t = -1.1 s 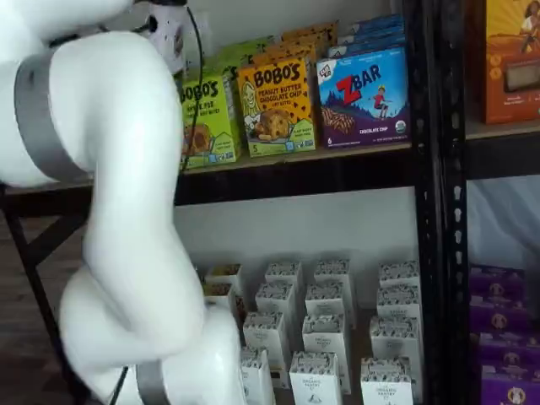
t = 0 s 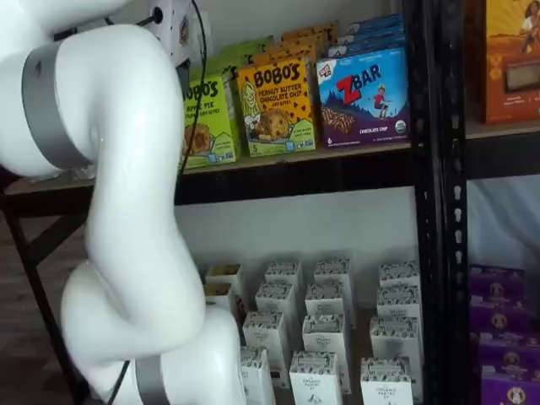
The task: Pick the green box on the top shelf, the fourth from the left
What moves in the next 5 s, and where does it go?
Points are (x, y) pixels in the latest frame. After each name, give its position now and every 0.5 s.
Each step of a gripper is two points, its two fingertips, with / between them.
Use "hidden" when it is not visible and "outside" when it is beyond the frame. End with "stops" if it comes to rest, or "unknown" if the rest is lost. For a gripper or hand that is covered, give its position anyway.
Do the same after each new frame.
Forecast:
robot gripper: (167, 117)/(183, 97) (168, 103)/(185, 84) (173, 89)/(188, 72) (180, 84)/(195, 67) (188, 82)/(203, 65) (195, 85)/(209, 69) (201, 89)/(214, 73) (205, 98)/(218, 82) (205, 101)/(217, 85) stops

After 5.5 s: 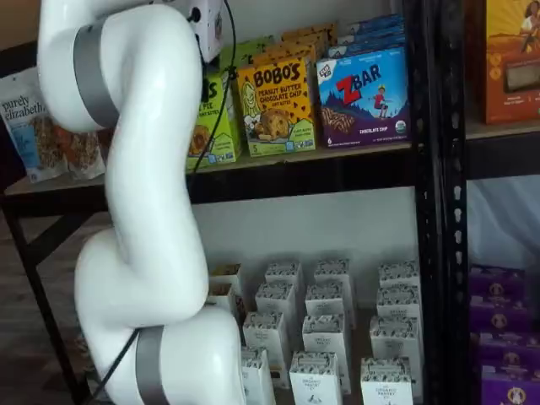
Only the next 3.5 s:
green Bobo's apple pie box: (205, 121) (205, 121) (205, 120) (204, 120) (201, 124) (198, 129) (197, 135) (199, 144)
robot gripper: (204, 102)/(213, 89) (205, 102)/(212, 89) (205, 101)/(212, 89) (204, 101)/(211, 89) (200, 104)/(207, 92) (196, 107)/(203, 95) (194, 113)/(202, 100) (197, 122)/(204, 108)

